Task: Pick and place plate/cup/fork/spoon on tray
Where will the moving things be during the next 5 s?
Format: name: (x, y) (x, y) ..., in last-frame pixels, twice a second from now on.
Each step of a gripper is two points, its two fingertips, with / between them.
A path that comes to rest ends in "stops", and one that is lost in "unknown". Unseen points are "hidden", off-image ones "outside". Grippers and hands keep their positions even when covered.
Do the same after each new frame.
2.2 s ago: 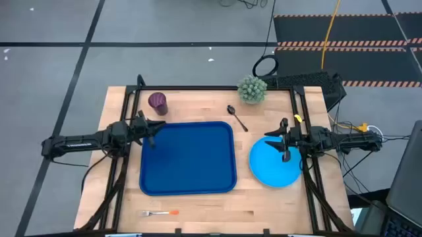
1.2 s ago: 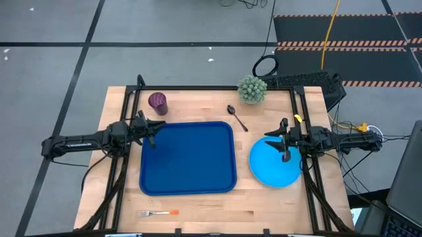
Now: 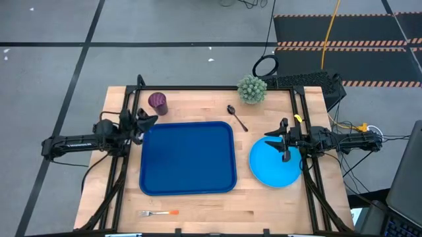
robot's left gripper: (158, 117)/(158, 118) (156, 119)/(156, 121) (178, 115)/(178, 116) (176, 106)/(177, 107) (181, 106)/(182, 107) (183, 113)/(183, 114) (175, 106)/(176, 107) (162, 101)/(163, 102) (154, 103)/(155, 104) (160, 104)/(160, 105) (157, 102)/(161, 108)
robot's right gripper: (264, 142)/(264, 136) (264, 142)/(264, 136) (266, 132)/(267, 126) (279, 111)/(282, 107) (275, 114)/(278, 109) (287, 114)/(288, 108) (265, 115)/(268, 108) (251, 119)/(253, 112) stops

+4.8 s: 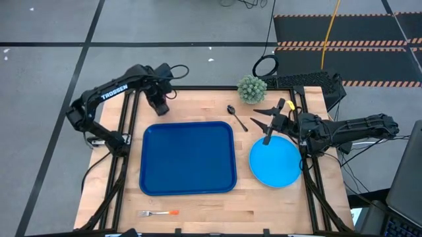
purple cup: (158, 103) (158, 103) (157, 103) (154, 102) (155, 104) (160, 119) (157, 128) (153, 131) stops
robot's left gripper: (158, 101)/(160, 106) (158, 104)/(162, 111) (158, 105)/(160, 108) (155, 108)/(155, 108) (159, 106)/(159, 106) (168, 127)/(168, 127) (158, 136)/(158, 136) (157, 140)/(157, 140) (157, 136)/(157, 137) (157, 137)/(158, 138) (151, 137)/(152, 138)

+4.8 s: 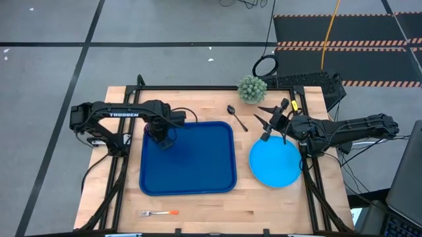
robot's left gripper: (156, 137)/(157, 138) (152, 136)/(153, 137) (156, 135)/(157, 136) (186, 123)/(186, 124) (204, 132)/(204, 134) (225, 112)/(225, 114) (222, 109)/(221, 111) (221, 127)/(220, 129) (221, 125)/(221, 127) (219, 131)/(219, 133) (219, 126)/(218, 128)
robot's right gripper: (255, 113)/(259, 107) (255, 113)/(259, 107) (255, 113)/(259, 107) (255, 113)/(259, 107) (258, 111)/(262, 105) (248, 109)/(251, 104) (258, 122)/(261, 116) (275, 137)/(276, 131) (275, 136)/(276, 133) (275, 138)/(275, 136) (273, 140)/(274, 134)

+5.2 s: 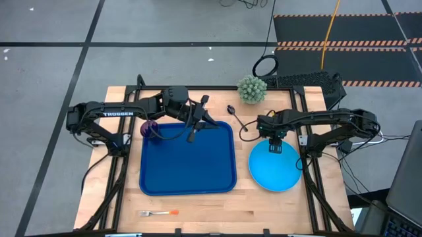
light blue plate: (275, 165) (275, 165) (272, 163) (253, 159) (238, 157) (225, 156) (212, 156) (202, 159) (194, 160) stops
robot's left gripper: (219, 126)/(218, 128) (218, 127)/(218, 129) (218, 124)/(217, 126) (219, 121)/(218, 123) (216, 126)/(215, 128) (212, 127)/(211, 129) (196, 124)/(195, 126) (185, 114)/(184, 116) (185, 115)/(185, 117) (185, 118)/(184, 120) (188, 124)/(187, 126)
robot's right gripper: (273, 140)/(274, 134) (274, 141)/(275, 136) (273, 139)/(274, 139) (263, 136)/(263, 136) (255, 136)/(255, 136) (239, 139)/(239, 139) (220, 134)/(220, 134) (202, 134)/(202, 134) (198, 135)/(198, 135) (196, 135)/(196, 131) (219, 135)/(219, 129)

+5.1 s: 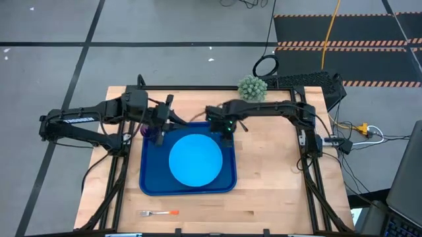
light blue plate: (196, 161) (194, 161) (193, 161) (190, 160) stops
robot's left gripper: (189, 125)/(189, 127) (192, 125)/(191, 127) (192, 133)/(191, 136) (191, 133)/(190, 135) (191, 134)/(190, 136) (191, 134)/(190, 136) (191, 134)/(190, 136) (191, 134)/(190, 136) (191, 130)/(191, 132) stops
robot's right gripper: (226, 140)/(226, 133) (228, 156)/(228, 149) (224, 165)/(223, 158) (217, 163)/(217, 156) (216, 167)/(216, 160) (212, 166)/(213, 160) (223, 153)/(224, 146) (217, 126)/(218, 119) (216, 125)/(216, 119) (218, 125)/(218, 119) (222, 127)/(223, 121)

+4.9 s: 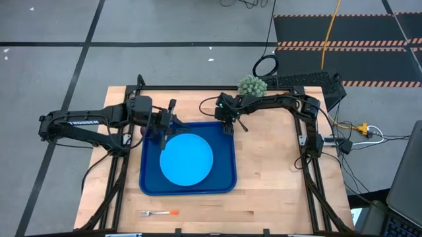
purple cup: (151, 131) (154, 129) (157, 128) hidden hidden hidden (169, 132) (171, 133) (173, 132) stops
light blue plate: (187, 159) (190, 158) (195, 156) (198, 154) (200, 154) (202, 157) (205, 159) (207, 159) stops
dark blue tray: (188, 158) (191, 157) (196, 155) (200, 153) (200, 153) (203, 156) (207, 158) (209, 159) stops
robot's right gripper: (221, 127)/(221, 121) (227, 127)/(227, 121) (233, 125)/(233, 118) (236, 124)/(235, 118) (236, 124)/(235, 120) (236, 124)/(235, 121) (240, 125)/(239, 121) (241, 125)/(240, 121) stops

